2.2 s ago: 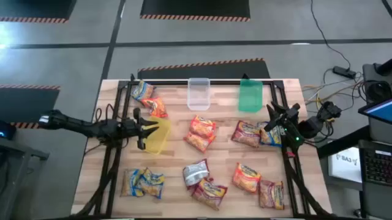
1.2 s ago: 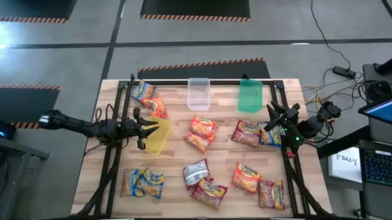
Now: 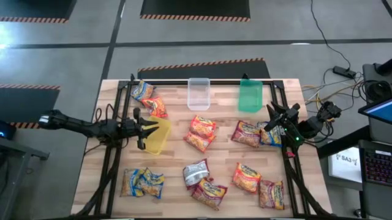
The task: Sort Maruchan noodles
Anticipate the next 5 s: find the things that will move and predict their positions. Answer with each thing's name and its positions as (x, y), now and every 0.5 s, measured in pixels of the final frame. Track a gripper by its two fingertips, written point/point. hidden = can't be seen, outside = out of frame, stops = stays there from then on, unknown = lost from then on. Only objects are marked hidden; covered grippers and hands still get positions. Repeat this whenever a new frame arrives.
robot's left gripper: (159, 123)/(159, 127) (159, 123)/(159, 127) (159, 123)/(159, 127) (157, 121)/(158, 124) (152, 112)/(153, 115) (157, 111)/(159, 113) (167, 136)/(168, 138) (163, 152)/(164, 155) (149, 167)/(154, 174) (144, 169)/(149, 176) (147, 171)/(151, 177)

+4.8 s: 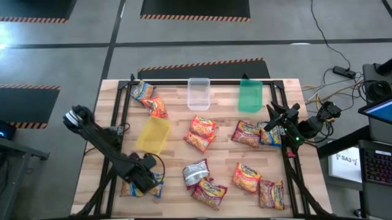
blue noodle packet: (151, 183) (155, 180) (160, 178) (165, 176) (169, 152) (160, 133) (150, 129) (147, 128) (148, 127) (150, 127) (153, 128)
robot's left gripper: (145, 169)/(150, 176) (149, 174)/(150, 175) (153, 176)/(153, 176) (163, 170)/(163, 170) (166, 147)/(166, 147) (153, 129)/(154, 129) (145, 128)/(145, 128) (143, 126)/(143, 127) (145, 122)/(145, 122) stops

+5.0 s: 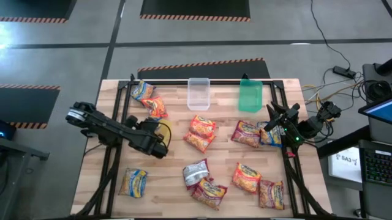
robot's left gripper: (147, 122)/(148, 123) (145, 121)/(149, 123) (164, 134)/(166, 137) (176, 141)/(179, 144) (176, 138)/(179, 141) (177, 137)/(179, 140) stops
robot's right gripper: (266, 106)/(269, 104) (266, 106)/(269, 104) (266, 106)/(269, 104) (265, 107)/(269, 104) (265, 107)/(269, 104) (265, 107)/(268, 104) (262, 120)/(265, 115) (269, 127)/(270, 122) (269, 128)/(269, 122) (268, 122)/(268, 117) (256, 117)/(258, 113)

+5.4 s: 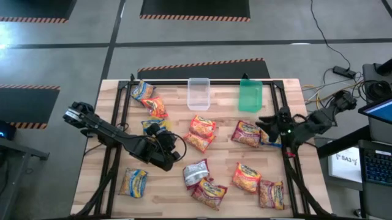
maroon noodle packet: (247, 134) (247, 134) (247, 134) (246, 135) (244, 136) (243, 138) (242, 139) (241, 137) stops
robot's right gripper: (253, 127)/(257, 122) (247, 137)/(252, 133) (245, 132)/(251, 129) (243, 138)/(249, 134) (238, 138)/(243, 133) (247, 134)/(253, 129) (242, 133)/(247, 128) (238, 136)/(242, 131) (239, 133)/(239, 133) (238, 130)/(238, 130) (238, 129)/(238, 129)

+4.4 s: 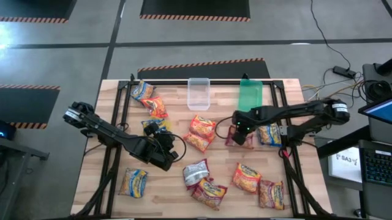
maroon noodle packet: (239, 137) (239, 136) (239, 136) (239, 136) (239, 136) (239, 136) (237, 135) (237, 135) (236, 133) (237, 127) (238, 116)
robot's left gripper: (172, 133)/(174, 136) (172, 133)/(174, 136) (185, 135)/(187, 138) (214, 137)/(214, 140) (218, 128)/(220, 132) (227, 127)/(230, 135) (230, 131)/(232, 137) (231, 133)/(232, 136) (235, 133)/(235, 134) (238, 128)/(238, 129) (241, 111)/(242, 114)
robot's right gripper: (238, 131)/(238, 131) (238, 128)/(238, 128) (240, 134)/(243, 130) (244, 137)/(249, 133) (246, 140)/(252, 137) (245, 142)/(251, 139) (241, 142)/(246, 140) (241, 141)/(243, 140) (239, 140)/(241, 139) (239, 135)/(240, 134) (241, 121)/(243, 120)

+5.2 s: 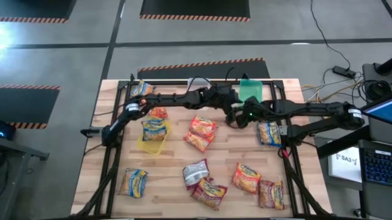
maroon noodle packet: (238, 112) (236, 114) (234, 116) (234, 117) (232, 117) (230, 116) (231, 115) (233, 113) (237, 107) (244, 95) (252, 86)
robot's left gripper: (243, 102)/(244, 108) (227, 110)/(228, 116) (230, 115)/(231, 120) (229, 114)/(231, 119) (230, 118)/(231, 123) (230, 119)/(231, 123) (230, 119)/(231, 123) (232, 121)/(232, 126) (229, 125)/(229, 129) (229, 126)/(228, 131) (229, 128)/(229, 132)
robot's right gripper: (243, 113)/(246, 112) (245, 114)/(247, 112) (248, 124)/(254, 121) (244, 126)/(251, 123) (239, 125)/(245, 122) (238, 123)/(240, 122) (239, 123)/(239, 122) (239, 119)/(239, 119) (240, 115)/(241, 114) (247, 97)/(247, 97) (254, 90)/(255, 89)

